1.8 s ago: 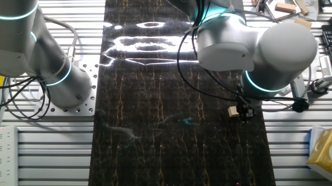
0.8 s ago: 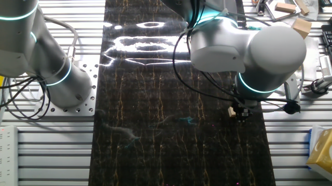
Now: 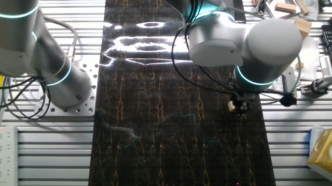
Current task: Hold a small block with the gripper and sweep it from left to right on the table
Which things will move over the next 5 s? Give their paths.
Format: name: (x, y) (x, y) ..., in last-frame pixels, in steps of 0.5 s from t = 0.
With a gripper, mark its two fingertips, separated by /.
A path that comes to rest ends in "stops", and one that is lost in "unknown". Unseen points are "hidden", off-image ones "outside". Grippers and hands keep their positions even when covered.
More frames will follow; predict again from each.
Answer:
small wooden block: (234, 106) (234, 103) (233, 99) (233, 95) (233, 91) (232, 87) (231, 82) (230, 78) (230, 73) (229, 68) (229, 64)
gripper: (236, 95)/(237, 110) (237, 92)/(237, 107) (237, 88)/(237, 103) (237, 85)/(237, 99) (236, 81)/(236, 95) (235, 77)/(235, 91) (234, 72)/(233, 86) (233, 67)/(231, 81) (232, 63)/(230, 76) (233, 56)/(231, 69) (233, 53)/(231, 66)

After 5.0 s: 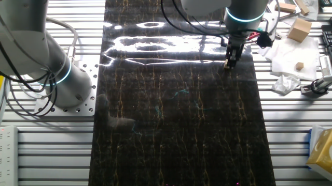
small wooden block: (229, 64) (228, 62) (228, 61) (229, 58) stops
gripper: (233, 53)/(231, 66) (233, 51)/(230, 64) (233, 51)/(230, 64) (232, 55)/(231, 60) (232, 56)/(231, 58) (232, 55)/(231, 59) (232, 55)/(231, 59) stops

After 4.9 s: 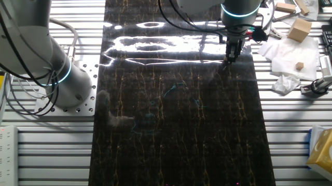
gripper: (233, 53)/(232, 62) (233, 52)/(232, 61) (233, 54)/(232, 60) (233, 52)/(232, 58) (232, 50)/(231, 56) stops

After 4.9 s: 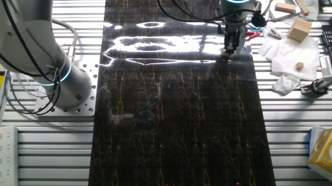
small wooden block: (227, 52) (227, 52) (227, 52) (227, 52) (227, 52) (227, 52) (228, 51) (228, 50) (229, 49) (229, 46) (230, 43)
gripper: (231, 48)/(230, 54) (231, 48)/(230, 54) (230, 48)/(230, 54) (230, 48)/(231, 54) (230, 49)/(231, 54) (230, 49)/(230, 54) (230, 49)/(230, 54) (232, 47)/(232, 52) (232, 45)/(233, 50) (232, 43)/(232, 48) (233, 40)/(233, 45)

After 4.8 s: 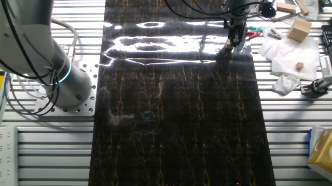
small wooden block: (230, 44) (230, 42) (230, 40) (230, 38) (229, 37) (229, 36) (229, 34) (229, 33) (229, 32) (230, 29) (230, 25)
gripper: (233, 41)/(233, 46) (233, 39)/(233, 44) (232, 37)/(232, 42) (233, 36)/(233, 41) (232, 34)/(232, 40) (232, 33)/(232, 38) (232, 31)/(232, 36) (232, 30)/(232, 36) (232, 29)/(232, 34) (233, 25)/(232, 31) (233, 22)/(232, 28)

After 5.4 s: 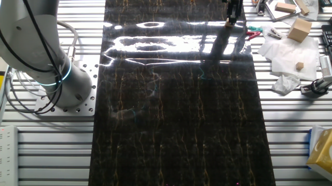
small wooden block: (230, 22) (230, 19) (230, 16) stops
gripper: (233, 20)/(232, 25) (233, 17)/(232, 22) (233, 14)/(232, 19) (234, 14)/(232, 19) (234, 10)/(232, 21) (234, 10)/(232, 21) (234, 10)/(233, 21) (235, 10)/(235, 21) (235, 14)/(235, 23) stops

